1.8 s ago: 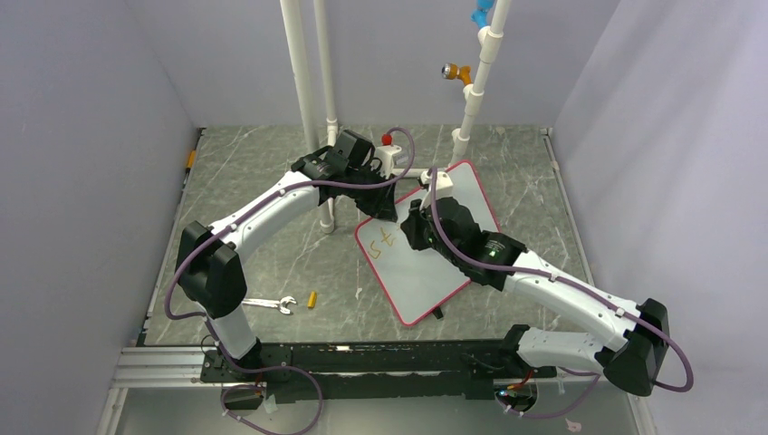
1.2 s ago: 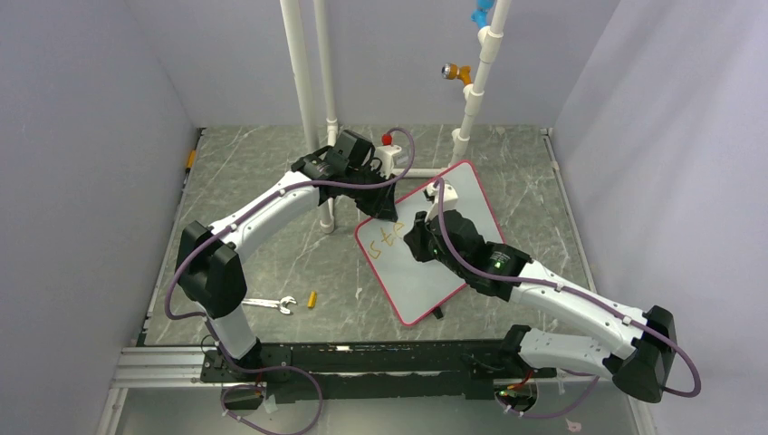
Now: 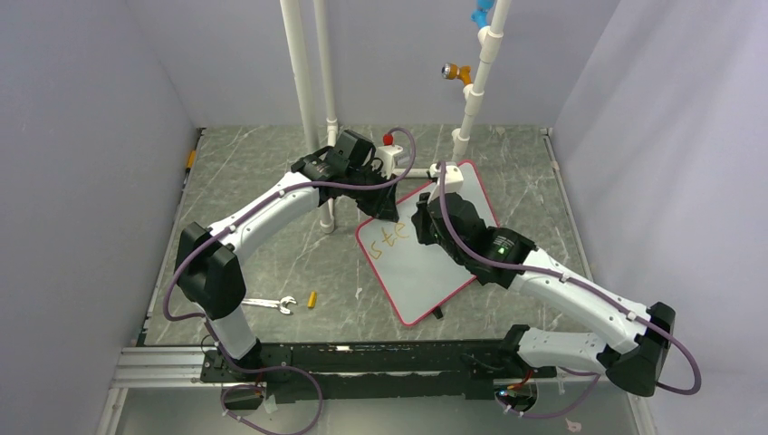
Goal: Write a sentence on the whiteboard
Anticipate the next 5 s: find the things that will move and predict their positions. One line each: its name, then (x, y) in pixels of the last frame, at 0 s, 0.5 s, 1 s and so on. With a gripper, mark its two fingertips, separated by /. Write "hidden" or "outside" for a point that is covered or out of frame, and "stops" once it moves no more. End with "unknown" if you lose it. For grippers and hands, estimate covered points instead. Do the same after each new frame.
white marker pen: (421, 224) (420, 225) (425, 235) (429, 237) (423, 229) (420, 225) (427, 226) (429, 228) (426, 222) (439, 214) (451, 215)
robot's right gripper: (416, 216)/(419, 215) (413, 217)/(416, 216) (420, 230)/(423, 229) (427, 240)/(430, 240) (416, 222)/(419, 222) (415, 217)/(419, 216) (421, 215)/(425, 215) (424, 225)/(428, 225) (418, 221)/(421, 221) (441, 205)/(445, 205) (447, 212)/(450, 212)

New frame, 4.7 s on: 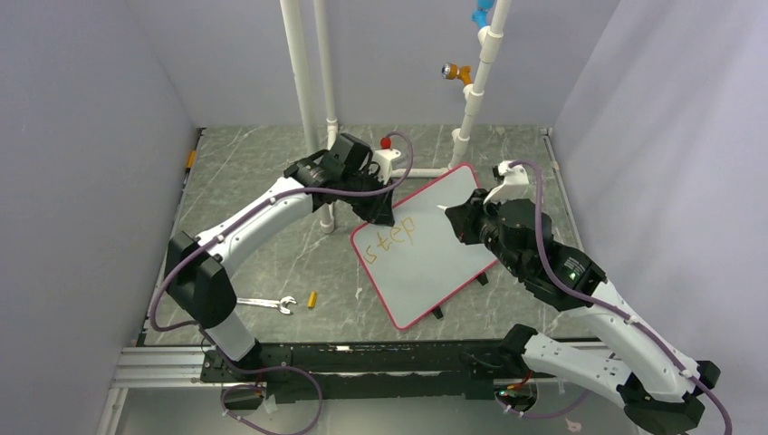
white marker pen: (452, 211) (450, 217) (450, 227) (448, 233) (443, 232) (434, 222) (429, 217) (428, 217) (432, 215) stops
robot's right gripper: (449, 209)/(453, 209) (446, 214)/(450, 213) (446, 223)/(449, 223) (442, 230)/(445, 230) (438, 230)/(442, 229) (428, 216)/(431, 216) (423, 211)/(426, 210) (423, 213)/(426, 213) (427, 210)/(430, 209) (427, 220)/(430, 219) (430, 226)/(433, 226)

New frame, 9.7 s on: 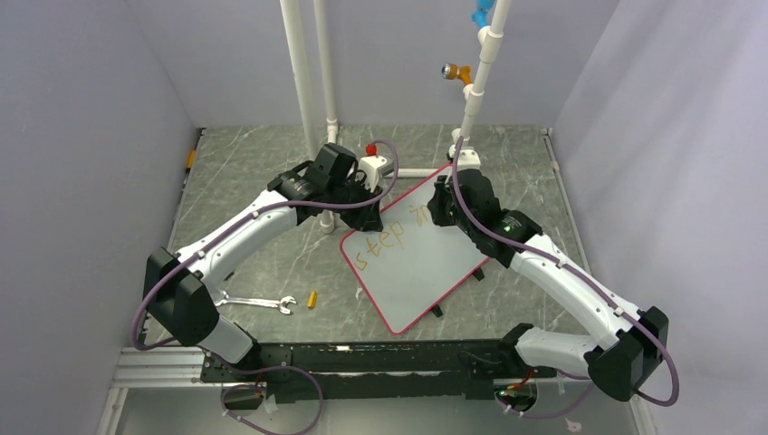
white marker pen: (437, 208) (443, 215) (447, 214) (448, 210) (447, 203) (449, 199) (451, 193) (448, 190) (447, 195) (450, 205) (452, 211)
robot's right gripper: (432, 203)/(435, 203) (438, 212)/(441, 211) (442, 215)/(445, 215) (444, 204)/(447, 204) (440, 200)/(443, 199) (445, 195)/(448, 195) (447, 191)/(450, 191) (443, 183)/(446, 183) (441, 192)/(444, 192) (445, 203)/(448, 203) (447, 208)/(450, 208)

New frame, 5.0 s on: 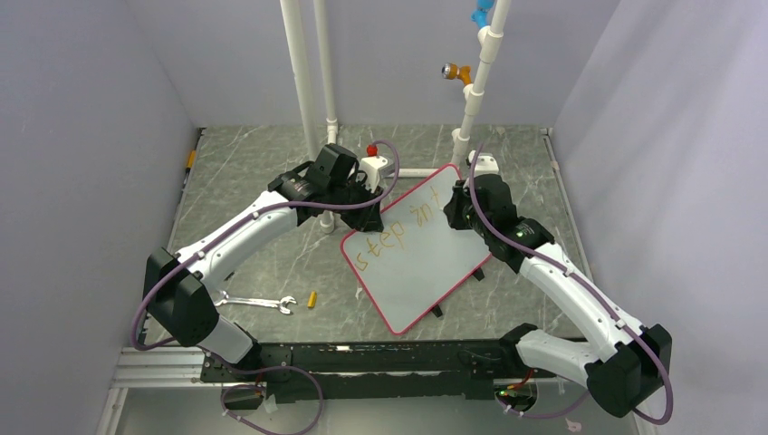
white marker pen: (452, 211) (454, 204) (456, 203) (459, 196) (460, 193) (459, 197) (458, 201) (457, 201) (455, 196) stops
robot's right gripper: (447, 208)/(450, 208) (448, 202)/(451, 202) (452, 199)/(455, 199) (454, 192)/(457, 192) (455, 189)/(458, 189) (450, 188)/(454, 188) (450, 199)/(453, 199) (454, 199)/(457, 199) (453, 192)/(456, 192) (448, 187)/(451, 187) (446, 187)/(449, 187)

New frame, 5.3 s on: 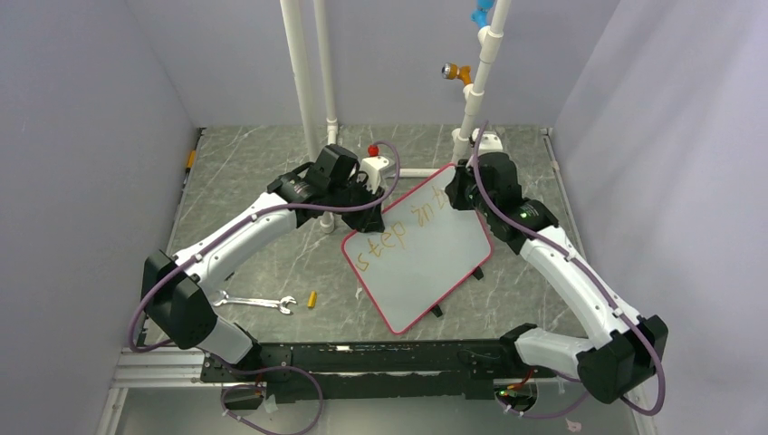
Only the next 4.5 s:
white marker pen: (454, 192) (468, 195) (476, 204) (461, 222) (446, 235) (428, 245) (411, 256) (402, 264) (399, 269) (395, 273)
robot's right gripper: (449, 188)/(452, 188) (464, 189)/(467, 190) (472, 200)/(475, 200) (457, 218)/(460, 218) (439, 237)/(442, 236) (419, 251)/(421, 250) (397, 255)/(400, 253) (396, 262)/(398, 260) (392, 265)/(395, 264) (388, 271)/(390, 269)

